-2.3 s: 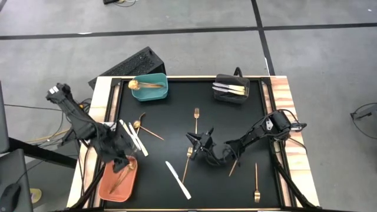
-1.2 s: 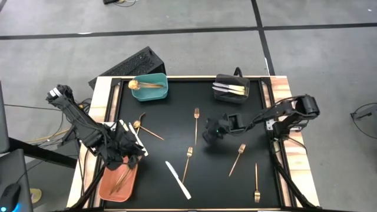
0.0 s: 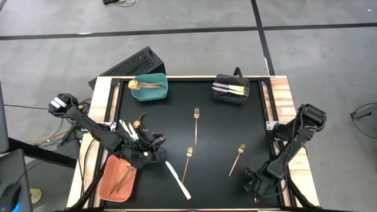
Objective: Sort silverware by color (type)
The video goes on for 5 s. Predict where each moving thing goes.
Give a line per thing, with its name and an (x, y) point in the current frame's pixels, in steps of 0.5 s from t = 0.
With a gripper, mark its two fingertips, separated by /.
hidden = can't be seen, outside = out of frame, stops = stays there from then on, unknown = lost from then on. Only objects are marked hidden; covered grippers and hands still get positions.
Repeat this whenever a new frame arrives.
gold fork: (257, 184) (253, 183) (231, 170) (202, 153) (197, 148) (195, 146) (193, 144) (182, 142) (161, 146) (122, 168) (124, 170)
left gripper: (166, 140)/(163, 135) (166, 140)/(164, 134) (171, 143)/(169, 137) (179, 147)/(178, 141) (184, 150)/(183, 144) (187, 148)/(187, 144) (191, 147)/(191, 144) (185, 145)/(184, 142) (167, 147)/(166, 144) (125, 165)/(127, 163) (127, 165)/(128, 164)
right gripper: (252, 185)/(260, 187) (250, 183)/(253, 182) (227, 170)/(229, 168) (197, 152)/(199, 150) (193, 148)/(195, 146) (191, 145)/(193, 143) (189, 143)/(191, 141) (191, 138)/(197, 136) (194, 132)/(204, 130) (190, 128)/(197, 124) (191, 131)/(198, 125)

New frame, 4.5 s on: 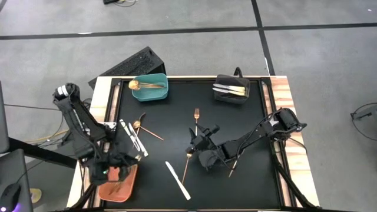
gold spoon: (147, 130) (147, 130) (147, 130) (147, 130) (147, 130) (147, 130) (148, 130) (150, 129) (156, 146) (156, 146) (156, 143)
left gripper: (125, 165)/(127, 163) (127, 165)/(128, 164) (126, 166)/(128, 164) (128, 160)/(132, 150) (132, 159)/(135, 150) (133, 155)/(136, 146) (134, 151)/(137, 142) (136, 151)/(138, 142) (144, 157)/(140, 145) (146, 151)/(143, 145) (148, 144)/(146, 142)
right gripper: (190, 128)/(197, 124) (191, 131)/(198, 125) (176, 134)/(179, 128) (167, 130)/(169, 125) (156, 141)/(158, 131) (157, 137)/(158, 131) (157, 133)/(158, 131) (157, 132)/(157, 129) (163, 147)/(163, 145) (164, 148)/(164, 145) (166, 149)/(166, 144)

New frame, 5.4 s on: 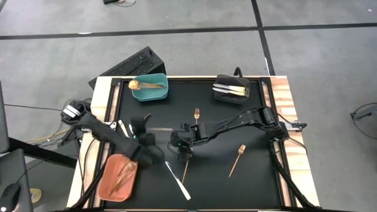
gold spoon: (155, 130) (148, 98) (145, 86) stops
left gripper: (148, 130)/(146, 128) (145, 101)/(143, 98) (143, 90)/(142, 85) (144, 92)/(142, 85) (145, 102)/(143, 94) (149, 118)/(148, 110) (154, 128)/(153, 119) (158, 129)/(157, 120) (167, 129)/(165, 119) (178, 124)/(174, 115) (186, 119)/(182, 112)
right gripper: (172, 150)/(173, 141) (188, 150)/(189, 140) (193, 148)/(193, 139) (190, 146)/(191, 138) (191, 138)/(196, 134) (194, 131)/(199, 130) (197, 129)/(199, 129) (198, 131)/(200, 130) (195, 132)/(197, 131) (196, 127)/(198, 125) (197, 128)/(200, 126)

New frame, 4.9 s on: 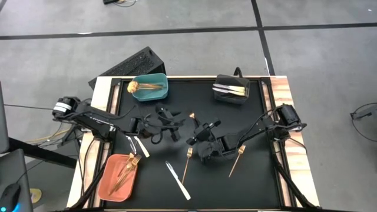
gold fork: (198, 127) (199, 127) (199, 127) (199, 127) (180, 132) (149, 140) (128, 161) (121, 172) (120, 174) stops
left gripper: (185, 120)/(181, 112) (188, 117)/(185, 109) (190, 117)/(188, 112) (191, 118)/(190, 115) (176, 125)/(176, 122) (150, 135)/(152, 133) (129, 155)/(132, 154) (123, 166)/(127, 165) (127, 156)/(133, 155) (134, 141)/(141, 140) (139, 130)/(146, 128)
right gripper: (197, 128)/(200, 127) (197, 127)/(200, 126) (197, 127)/(200, 126) (197, 127)/(200, 126) (195, 126)/(199, 124) (193, 124)/(197, 122) (191, 124)/(195, 123) (187, 129)/(192, 126) stops

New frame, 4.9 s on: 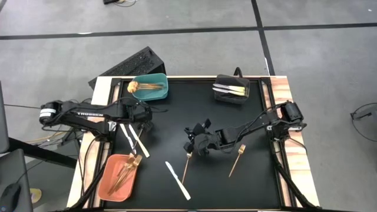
dark gold utensil: (142, 128) (141, 129) (141, 128) (141, 127) (134, 144) (126, 161) (123, 169) (122, 173) stops
white-handled knife: (139, 141) (139, 141) (137, 143) (133, 147) stops
white-handled knife: (128, 136) (128, 136) (125, 135) (117, 134) stops
left gripper: (138, 130)/(147, 128) (140, 130)/(144, 129) (140, 130)/(143, 129) (141, 127)/(143, 125) (134, 141)/(137, 140) (128, 156)/(130, 155) (125, 163)/(128, 162) (125, 166)/(130, 161) (133, 152)/(134, 146) (140, 141)/(137, 136) (140, 140)/(137, 134)
right gripper: (184, 130)/(190, 128) (186, 130)/(191, 128) (187, 130)/(192, 128) (188, 131)/(193, 129) (191, 132)/(196, 129) (193, 132)/(198, 130) (194, 132)/(199, 130) (193, 133)/(197, 130) (179, 143)/(182, 139) (159, 156)/(160, 148) (149, 158)/(150, 148)

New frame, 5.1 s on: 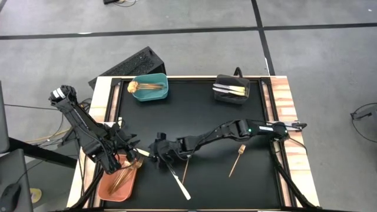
white-handled knife: (133, 147) (133, 147) (133, 147) (137, 144) (154, 131) (171, 127) (181, 130) (184, 133) (186, 135) (188, 136) (186, 140)
left gripper: (140, 140)/(137, 134) (141, 139)/(138, 133) (141, 139)/(138, 133) (140, 140)/(137, 135) (142, 142)/(138, 136) (156, 136)/(152, 131) (165, 139)/(162, 132) (171, 139)/(170, 133) (173, 137)/(172, 133) (175, 137)/(175, 135) (176, 142)/(176, 139)
right gripper: (148, 157)/(148, 148) (145, 157)/(146, 148) (145, 154)/(146, 150) (150, 149)/(150, 146) (167, 136)/(168, 133) (186, 137)/(188, 133) (198, 139)/(199, 135) (199, 142)/(200, 138) (200, 143)/(201, 137) (201, 142)/(202, 134) (206, 135)/(208, 124)

